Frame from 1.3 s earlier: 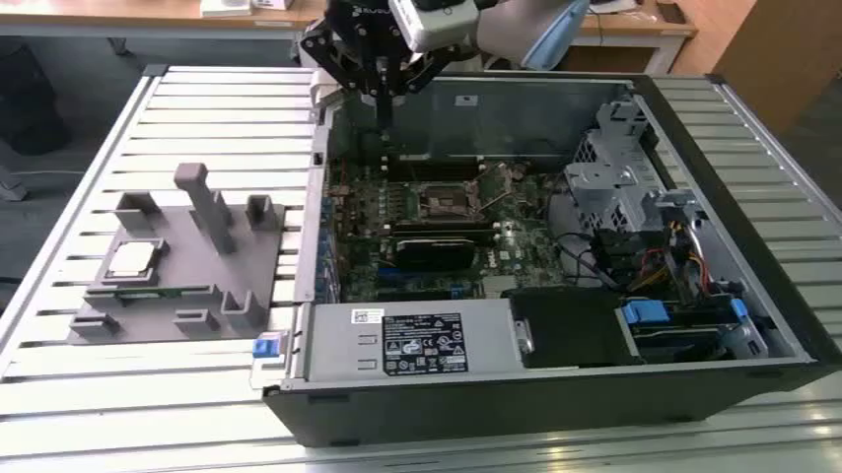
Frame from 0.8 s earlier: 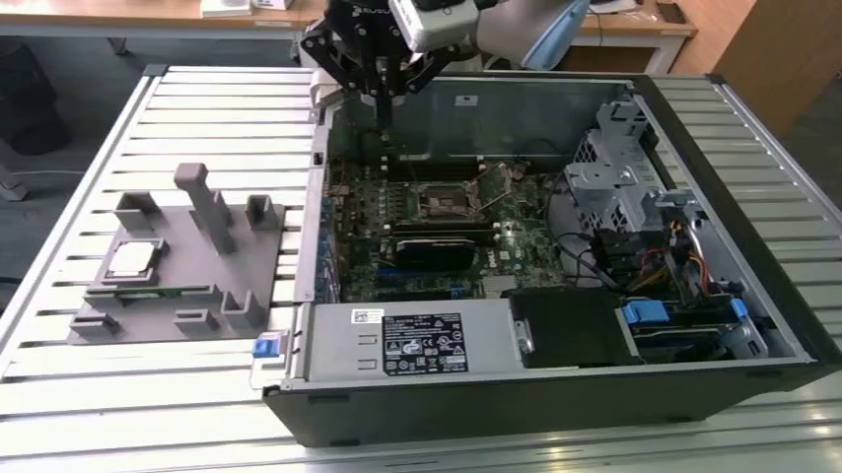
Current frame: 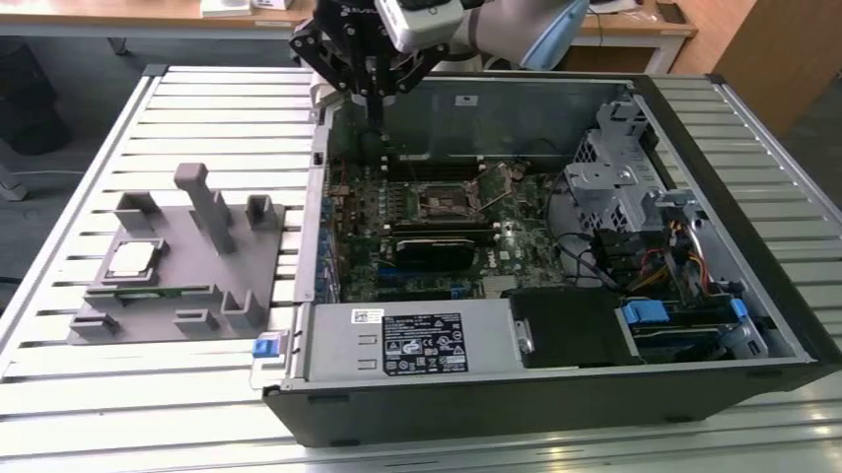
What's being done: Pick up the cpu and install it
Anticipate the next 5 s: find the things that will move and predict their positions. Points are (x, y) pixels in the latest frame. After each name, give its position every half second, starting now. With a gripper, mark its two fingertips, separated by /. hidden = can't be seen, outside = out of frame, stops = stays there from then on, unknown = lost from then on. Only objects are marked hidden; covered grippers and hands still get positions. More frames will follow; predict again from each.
gripper: (378, 129)/(377, 129) (370, 129)/(370, 129) (362, 130)/(361, 130) (354, 130)/(353, 130) (346, 130)/(345, 130) (340, 130)/(339, 130) (334, 130)/(333, 130) (328, 130)/(327, 130) (322, 130)/(321, 130) (311, 131)/(310, 130) (296, 131)/(296, 131)

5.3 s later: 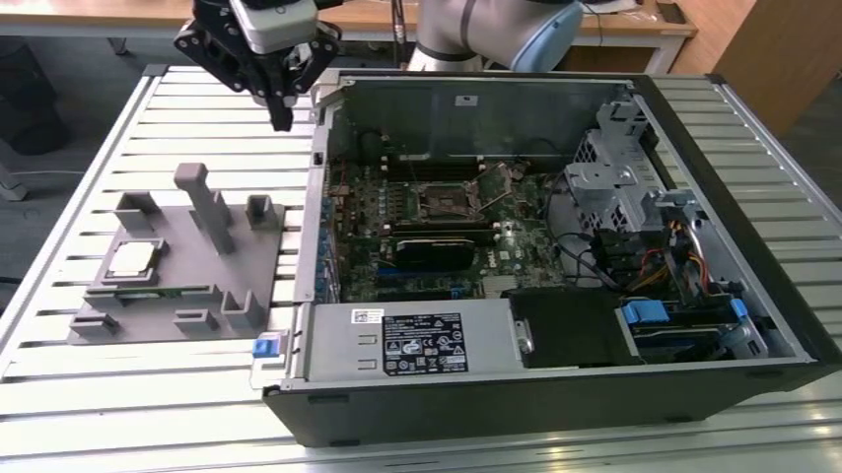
gripper: (287, 131)/(286, 131) (272, 131)/(272, 131) (258, 132)/(257, 132) (245, 133)/(244, 133) (232, 133)/(232, 133) (217, 135)/(216, 135) (199, 137)/(199, 137) (182, 140)/(181, 140) (164, 141)/(163, 141) (142, 142)/(141, 142) (124, 143)/(123, 143)

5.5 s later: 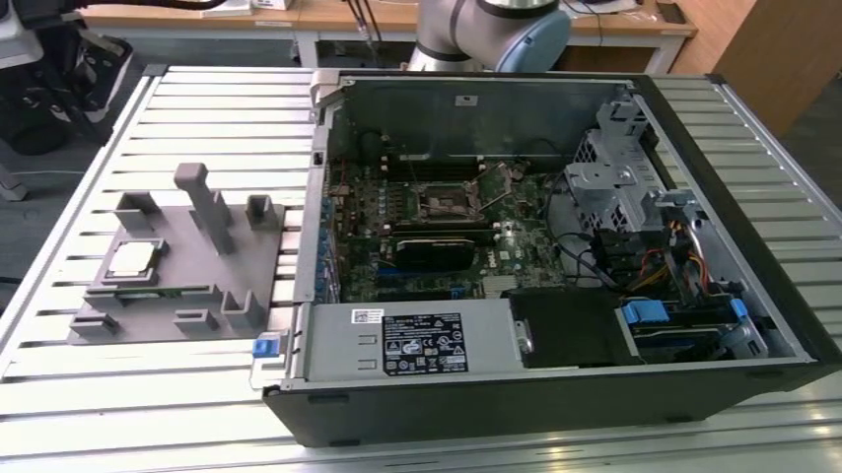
gripper: (106, 145)/(106, 145) (87, 148)/(86, 148) (69, 151)/(69, 151) (63, 156)/(62, 156) (64, 162)/(64, 162) (67, 169)/(66, 169) (70, 178)/(69, 178) (73, 188)/(72, 188) (87, 196)/(66, 195) (101, 202)/(59, 200) (111, 206)/(55, 205)

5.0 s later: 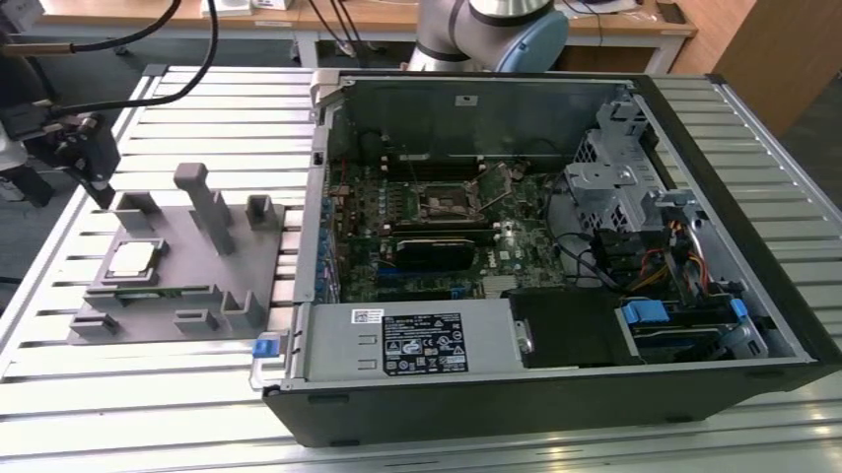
gripper: (111, 206)/(55, 205) (116, 212)/(60, 211) (120, 217)/(65, 217) (124, 223)/(70, 222) (131, 227)/(71, 227) (134, 231)/(75, 232) (138, 236)/(79, 238) (142, 240)/(83, 243) (143, 243)/(85, 247) (144, 246)/(87, 249) (146, 249)/(89, 252)

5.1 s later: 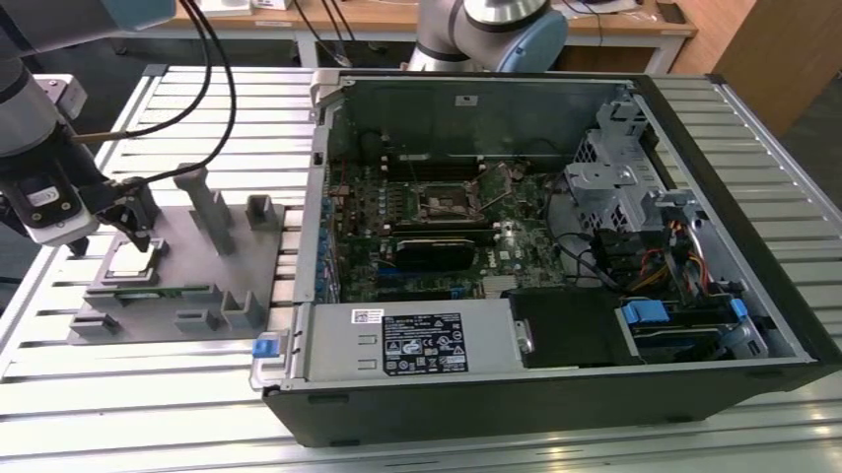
gripper: (146, 249)/(90, 252) (148, 250)/(92, 253) (151, 251)/(96, 254) (153, 252)/(99, 255) (157, 255)/(103, 258) (159, 258)/(107, 260) (160, 257)/(107, 259) (160, 258)/(109, 260) (158, 259)/(113, 261) stops

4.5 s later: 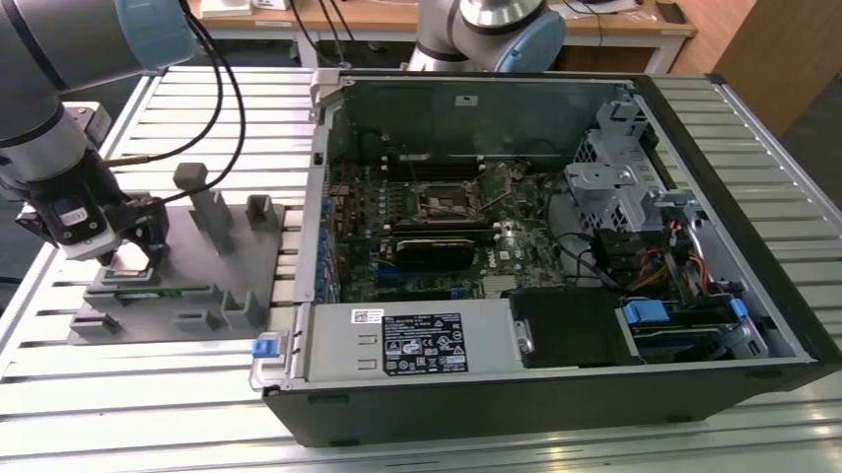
silver square CPU: (132, 258) (132, 258) (132, 258) (132, 258) (132, 258) (132, 258) (132, 258) (130, 257) (126, 253) (121, 248) (113, 239)
gripper: (158, 260)/(113, 261) (155, 260)/(117, 262) (155, 260)/(117, 262) (155, 260)/(117, 262) (158, 259)/(114, 261) (157, 259)/(113, 261) (156, 259)/(112, 261) (155, 260)/(112, 261) (152, 259)/(114, 260) (147, 253)/(109, 254) (141, 245)/(102, 247)

